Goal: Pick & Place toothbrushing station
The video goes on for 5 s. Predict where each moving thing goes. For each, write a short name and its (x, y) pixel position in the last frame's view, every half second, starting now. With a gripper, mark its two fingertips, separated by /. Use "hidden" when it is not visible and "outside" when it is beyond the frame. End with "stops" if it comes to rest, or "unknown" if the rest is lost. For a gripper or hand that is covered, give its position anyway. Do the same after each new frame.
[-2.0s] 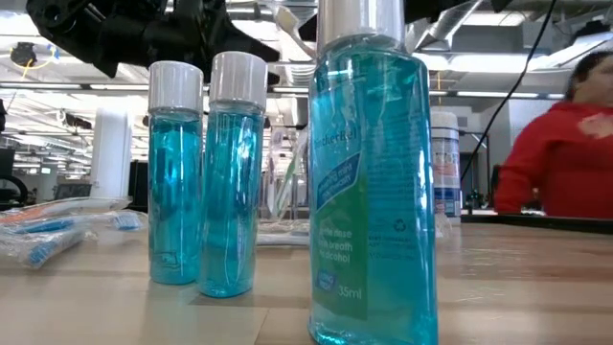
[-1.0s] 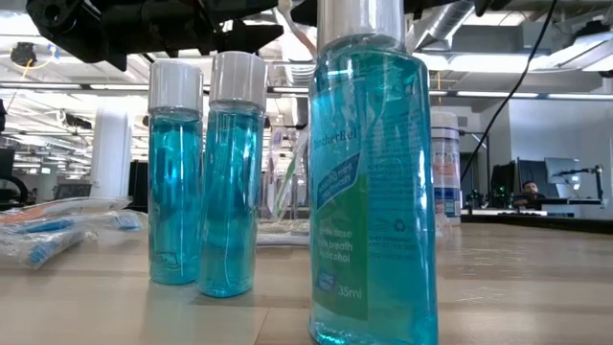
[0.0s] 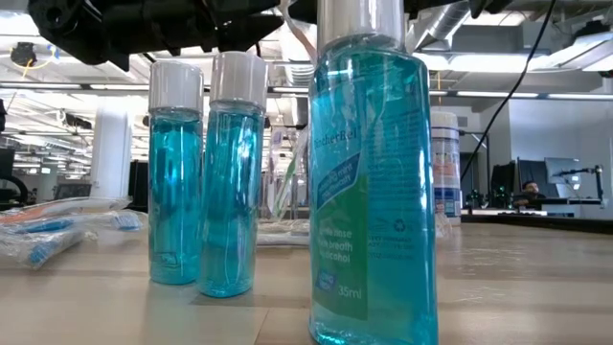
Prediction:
wrapped pink toothbrush: (310, 50) (310, 52) (309, 54) (304, 58) (302, 69) (288, 91) (278, 115) (277, 139) (278, 160) (279, 169) (280, 170)
robot's left gripper: (284, 19)/(280, 2) (287, 15)/outside (286, 7)/(286, 6) (287, 14)/(287, 14) (288, 33)/(288, 33) (278, 58)/(278, 58) (269, 78)/(269, 78) (273, 106)/(273, 106) (276, 132)/(276, 132) (275, 145)/(275, 145) (273, 142)/(278, 138)
robot's right gripper: (290, 13)/(290, 13) (289, 12)/(289, 12) (290, 11)/(290, 11) (289, 8)/(291, 12) (308, 4)/(312, 16) (313, 19)/(316, 31) stops

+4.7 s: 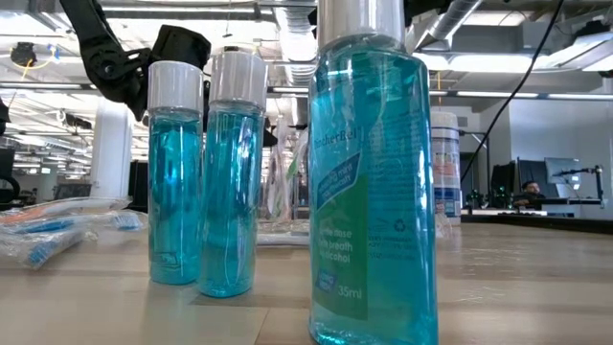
blue mouthwash bottle: (371, 169) (371, 169) (371, 169) (371, 169) (371, 169) (371, 169) (371, 169) (375, 168) (395, 161) (393, 134) (340, 88)
robot's left gripper: (275, 143)/(277, 141) (270, 129)/(276, 123) (266, 116)/(271, 108) (270, 97)/(271, 86) stops
robot's right gripper: (310, 22)/(313, 34) (313, 28)/(316, 39) (317, 61)/(315, 73) (328, 54)/(316, 74) outside/(353, 1) outside/(334, 15) outside outside/(269, 70) outside/(291, 37) outside/(307, 2) (307, 20)/(295, 38)

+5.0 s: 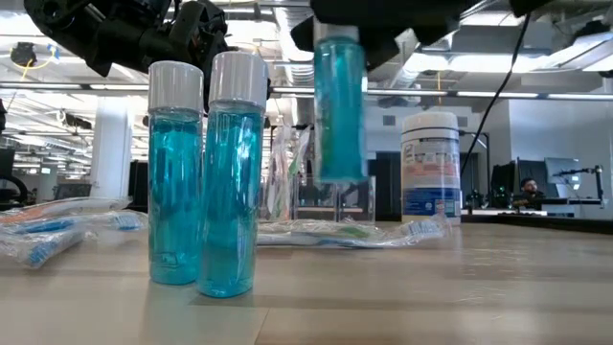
blue mouthwash bottle: (340, 88) (311, 109) (329, 96) (330, 119) (327, 138) (327, 147) (326, 166) (329, 177) (321, 189) (313, 196) (313, 196)
robot's right gripper: (307, 20)/(295, 38) (291, 63)/(286, 70) (320, 65)/(319, 71) (323, 92)/(324, 96) (316, 114)/(317, 117) (320, 122)/(321, 125) (316, 145)/(318, 147) (317, 151)/(319, 154) (317, 155)/(320, 159) stops

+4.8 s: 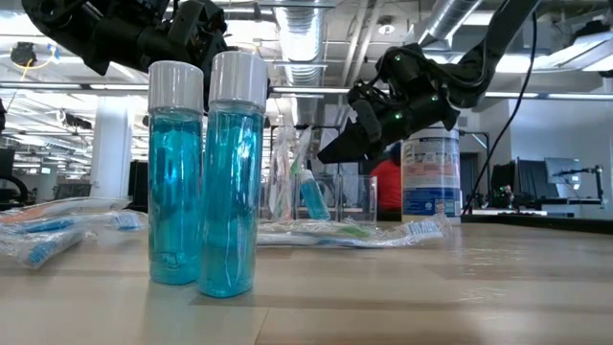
blue mouthwash bottle: (232, 175) (232, 175) (232, 175) (232, 175) (232, 175) (232, 175) (232, 175) (232, 175) (237, 175) (263, 174) (259, 175)
blue mouthwash bottle: (175, 172) (175, 172) (175, 172) (175, 172) (175, 172) (175, 172) (175, 172) (175, 172) (177, 180) (186, 216) (194, 242)
robot's left gripper: (269, 95)/(269, 84) (269, 95)/(269, 85) (269, 95)/(269, 85) (269, 95)/(269, 85) (269, 95)/(269, 85) (255, 63)/(244, 44) (218, 31)/(190, 2) (202, 52)/(162, 16) (206, 87)/(159, 51) (219, 106)/(175, 74) (209, 103)/(161, 69)
robot's right gripper: (317, 157)/(320, 160) (315, 155)/(317, 159) (306, 146)/(307, 151) (303, 121)/(300, 129) (317, 70)/(307, 86) (325, 50)/(311, 69) (324, 51)/(310, 70) stops

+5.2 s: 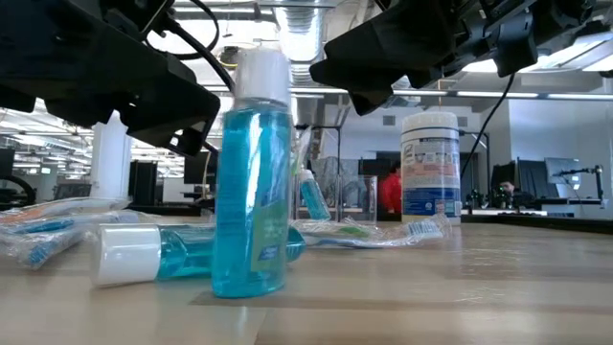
blue mouthwash bottle: (255, 175) (252, 175) (254, 175) (255, 175) (255, 175) (256, 176) (265, 170) (279, 136) (292, 102) (298, 88) (300, 93)
robot's right gripper: (324, 56)/(311, 74) (344, 32)/(325, 55) (310, 36)/(290, 63) (307, 45)/(281, 78) (308, 21)/(270, 73) (242, 60)/(218, 106) (237, 83)/(224, 104) (259, 37)/(245, 59) (275, 31)/(266, 45) (286, 41)/(282, 49) (285, 65)/(284, 70)

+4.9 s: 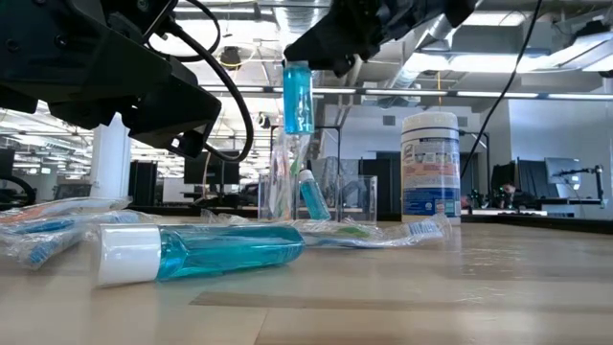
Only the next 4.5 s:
blue mouthwash bottle: (298, 88) (307, 112) (317, 118) (322, 128) (326, 139) (328, 143) (324, 156) (319, 174) (315, 192) (313, 194)
robot's right gripper: (285, 60)/(284, 66) (295, 86)/(294, 90) (306, 95)/(307, 99) (312, 108)/(314, 111) (317, 119)/(319, 122) (319, 122)/(321, 125) (313, 141)/(315, 144) stops

